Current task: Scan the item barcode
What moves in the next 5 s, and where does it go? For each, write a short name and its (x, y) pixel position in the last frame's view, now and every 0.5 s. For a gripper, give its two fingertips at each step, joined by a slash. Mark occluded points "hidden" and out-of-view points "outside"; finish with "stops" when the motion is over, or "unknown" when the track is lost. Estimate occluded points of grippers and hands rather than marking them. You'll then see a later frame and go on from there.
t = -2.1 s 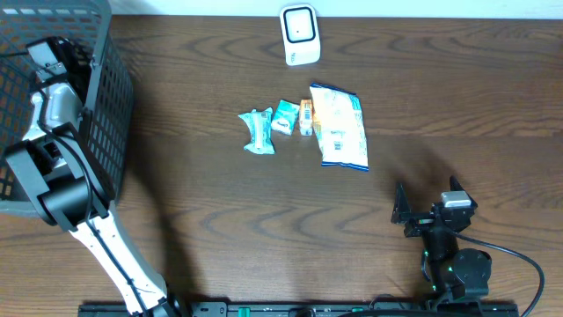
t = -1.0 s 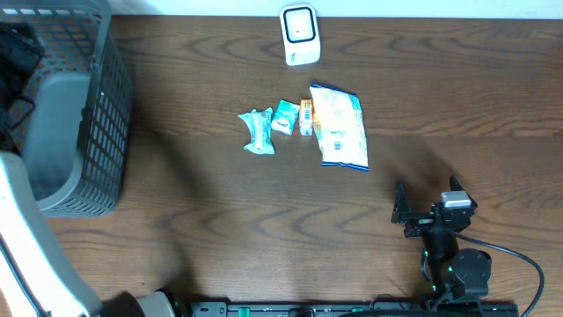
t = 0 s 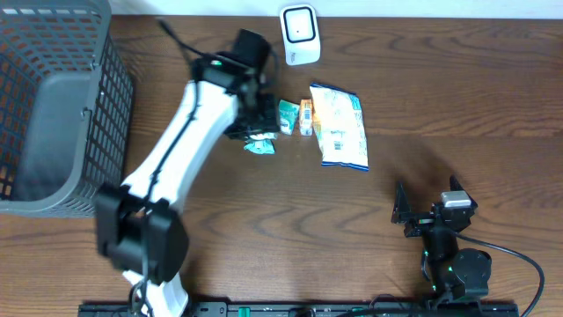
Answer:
small dark box with round label: (261, 128) (280, 141) (286, 146) stops
robot's left gripper: (251, 131)/(275, 128) (266, 143)/(297, 142) (255, 138)/(289, 135) (163, 107)/(211, 99) (159, 118)/(207, 111) stops
robot's right gripper: (399, 182)/(447, 177) (399, 182)/(447, 177) (399, 182)/(447, 177) (399, 182)/(447, 177) (399, 182)/(447, 177) (399, 182)/(447, 177) (399, 182)/(447, 177) (376, 191)/(408, 181) (395, 190)/(427, 166) (391, 130)/(441, 115) (365, 103)/(404, 101)

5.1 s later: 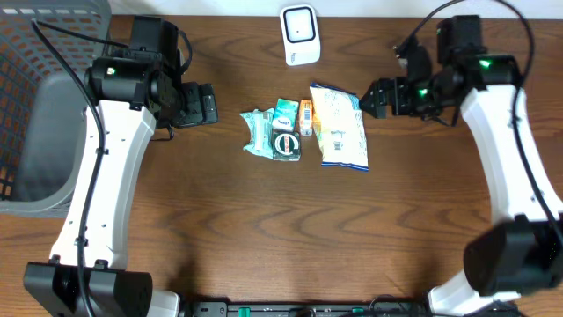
white and yellow snack bag: (340, 127) (340, 127) (347, 144) (357, 160) (358, 163) (358, 165) (360, 170) (359, 174) (357, 177) (357, 176) (355, 181)
robot's right gripper: (360, 106)/(397, 105) (350, 140)/(350, 140) (351, 167)/(351, 167) (374, 156)/(375, 156) (352, 143)/(352, 143) (357, 151)/(360, 151) (369, 197)/(369, 197) (359, 163)/(363, 163) (342, 163)/(352, 163) (357, 135)/(396, 131) (350, 177)/(356, 176)

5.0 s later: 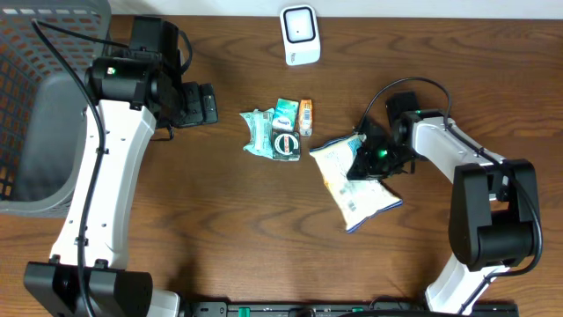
white and yellow snack bag: (355, 181) (345, 143) (345, 77) (336, 78) (350, 94) (386, 134) (423, 173) (423, 173) (421, 168) (411, 142) (389, 142)
robot's right gripper: (351, 177)/(353, 177) (352, 110)/(352, 110) (345, 72)/(345, 72) (337, 73)/(337, 73) (337, 78)/(337, 78) (404, 97)/(404, 97) (393, 128)/(428, 125) (441, 132)/(479, 151) (422, 170)/(424, 172) (417, 128)/(417, 128) (382, 139)/(385, 138)

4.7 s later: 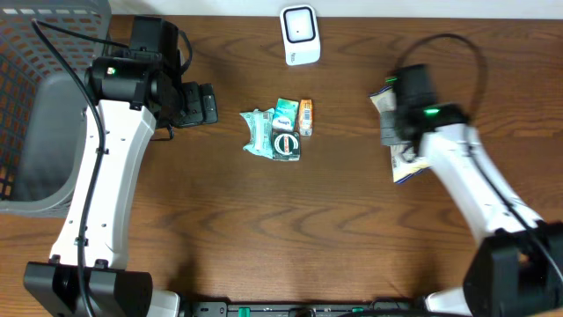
white and yellow snack bag: (406, 132) (377, 149) (353, 163) (354, 155) (347, 126) (310, 28) (314, 27) (389, 31) hidden (514, 85) (514, 85)
robot's right gripper: (404, 126)/(404, 126) (346, 156)/(372, 146) (359, 112)/(388, 110) (344, 163)/(360, 158) (368, 107)/(369, 107) (319, 8)/(320, 8) (314, 7)/(314, 7) (448, 35)/(450, 35) (426, 68)/(469, 66) (307, 99)/(337, 94) (292, 114)/(319, 111)

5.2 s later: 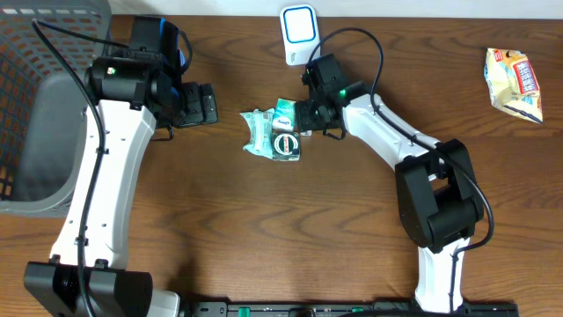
small orange tissue pack: (306, 117) hidden hidden (358, 131) (356, 133) (345, 72) hidden hidden hidden (484, 99) (484, 99)
robot's right gripper: (299, 121)/(317, 119) (351, 120)/(351, 120) (355, 143)/(381, 134) (347, 104)/(384, 101) (350, 127)/(366, 129) (354, 96)/(354, 96) outside (307, 21)/(307, 21) (354, 19)/(354, 19) (484, 68)/(532, 64) (397, 73)/(428, 78)

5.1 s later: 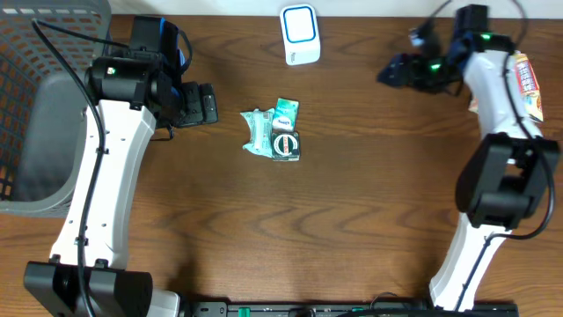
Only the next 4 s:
small teal tissue pack: (285, 115) (285, 115) (289, 115) (330, 126) (336, 127) (329, 125) (323, 124) (330, 132) (340, 144)
robot's right gripper: (371, 81)/(394, 86) (277, 105)/(307, 104) (290, 114)/(302, 115) (349, 123)/(368, 123) (318, 122)/(337, 119) (338, 131)/(338, 131) (323, 121)/(323, 121) (347, 144)/(358, 148) (357, 130)/(372, 135)

